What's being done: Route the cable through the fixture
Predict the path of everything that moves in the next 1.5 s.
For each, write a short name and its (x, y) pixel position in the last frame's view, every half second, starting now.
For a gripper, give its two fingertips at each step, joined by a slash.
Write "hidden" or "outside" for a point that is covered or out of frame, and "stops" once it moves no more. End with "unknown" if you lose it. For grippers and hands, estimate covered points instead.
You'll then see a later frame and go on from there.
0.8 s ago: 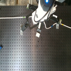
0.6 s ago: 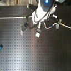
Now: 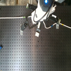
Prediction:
white cable with colored tape marks: (38, 18) (38, 18) (37, 18) (37, 18)
robot's right gripper: (42, 19)/(43, 18) (40, 19)/(41, 18) (39, 19)/(40, 18) (39, 18)/(39, 18)

